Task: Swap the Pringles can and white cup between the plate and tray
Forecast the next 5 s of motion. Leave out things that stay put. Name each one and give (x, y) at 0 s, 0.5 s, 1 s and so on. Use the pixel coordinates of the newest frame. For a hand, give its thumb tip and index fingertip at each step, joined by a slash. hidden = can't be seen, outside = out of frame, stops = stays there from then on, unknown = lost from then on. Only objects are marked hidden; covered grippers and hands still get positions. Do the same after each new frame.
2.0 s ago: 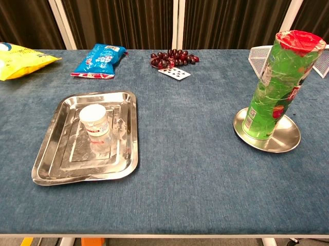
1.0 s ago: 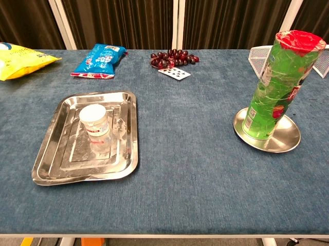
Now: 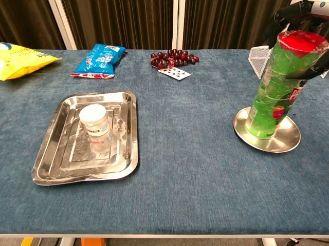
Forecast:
green Pringles can: (282, 85) (256, 45) (203, 52) (171, 63) (164, 68) (161, 68) stops
small white cup: (95, 120) (95, 120) (95, 120) (95, 120) (95, 120) (95, 120) (95, 120) (95, 120) (95, 120) (96, 120) (119, 125)
left robot hand: outside outside outside outside outside outside (16, 128)/(41, 71) (74, 134)/(99, 88) (86, 136)/(108, 103) (94, 136)/(110, 112) (121, 139)/(134, 119)
right robot hand: (286, 77)/(269, 46) (263, 29)/(247, 8) (201, 37)/(184, 9) (166, 51)/(150, 24) (176, 63)/(147, 1) (230, 23)/(211, 0) outside outside outside outside outside

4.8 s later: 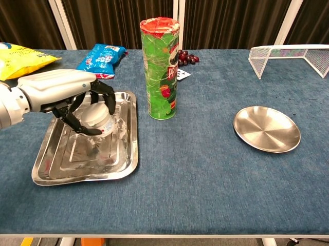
green Pringles can: (161, 68) (161, 68) (161, 68) (161, 68) (161, 68) (161, 68) (161, 68) (161, 68) (160, 64) (144, 53) (92, 58)
small white cup: (98, 120) (151, 132) (188, 137) (191, 134) (184, 129) (183, 127) stops
left robot hand: (101, 133)/(112, 113) (152, 148)/(167, 127) (187, 153)/(207, 133) (188, 152)/(219, 122) (142, 93)/(171, 57) (105, 32)/(129, 0) (139, 45)/(162, 0) (161, 56)/(185, 11) (159, 59)/(183, 31) (143, 44)/(162, 20) (90, 50)/(109, 25)

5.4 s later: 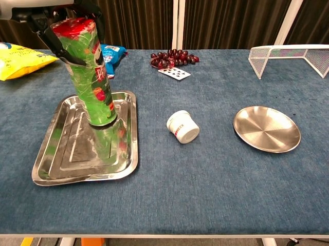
small white cup: (183, 127) (183, 127) (183, 127) (183, 127) (183, 127) (183, 126) (184, 124) (200, 114) (249, 115) (264, 123) (271, 121)
left robot hand: (85, 64)/(101, 41) (71, 57)/(87, 25) (52, 41)/(62, 0) outside outside outside outside outside outside outside outside
right robot hand: outside outside outside (265, 110)/(228, 45) (219, 132)/(182, 76) (191, 143)/(158, 97) (189, 136)/(165, 105) (205, 126)/(189, 102) (254, 127)/(237, 98) (280, 121)/(259, 70) (317, 51)/(328, 5)

